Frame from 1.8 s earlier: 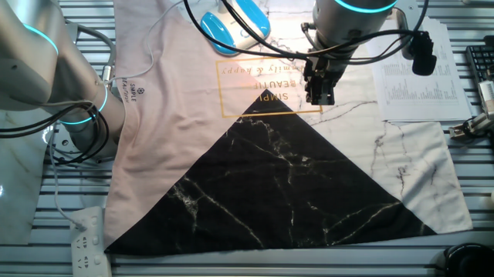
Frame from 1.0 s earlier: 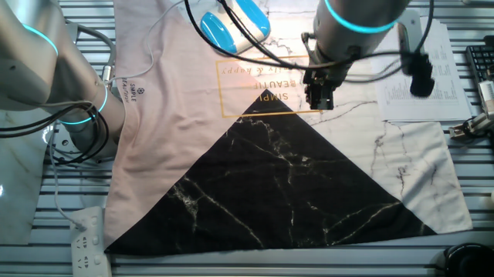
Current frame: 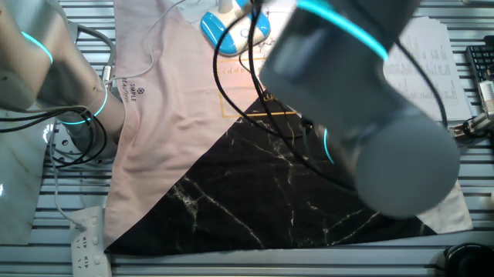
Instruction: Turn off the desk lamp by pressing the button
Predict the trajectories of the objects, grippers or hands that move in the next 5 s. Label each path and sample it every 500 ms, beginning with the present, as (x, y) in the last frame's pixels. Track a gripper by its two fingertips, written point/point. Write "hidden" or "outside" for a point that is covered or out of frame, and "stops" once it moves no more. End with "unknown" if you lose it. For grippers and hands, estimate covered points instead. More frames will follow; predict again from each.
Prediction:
gripper: (308, 92)/(308, 92) (307, 74)/(307, 74) (306, 60)/(306, 60) (301, 47)/(301, 47) (294, 38)/(294, 38) (294, 38)/(294, 38) (292, 38)/(292, 38) (292, 38)/(292, 38) (295, 39)/(295, 39) (282, 42)/(282, 42) (268, 38)/(268, 38)

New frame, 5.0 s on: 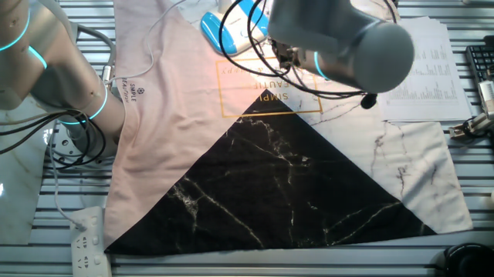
gripper: (268, 38)/(268, 38) (272, 32)/(272, 32) (269, 26)/(269, 26) (266, 25)/(266, 25) (266, 26)/(266, 26) (266, 25)/(266, 25) (263, 28)/(263, 28) (256, 29)/(256, 29) (247, 29)/(247, 29) (244, 29)/(244, 29) (243, 32)/(243, 32)

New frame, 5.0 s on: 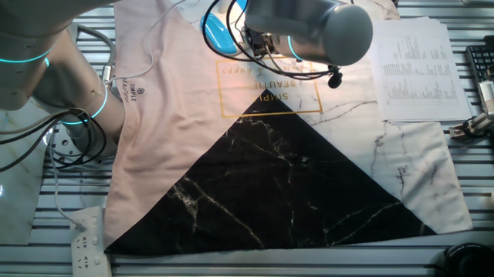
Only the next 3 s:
gripper: (243, 32)/(243, 32) (243, 33)/(243, 33) (244, 24)/(244, 24) (251, 27)/(251, 27) (266, 36)/(266, 36) (281, 40)/(281, 40) (291, 41)/(291, 41)

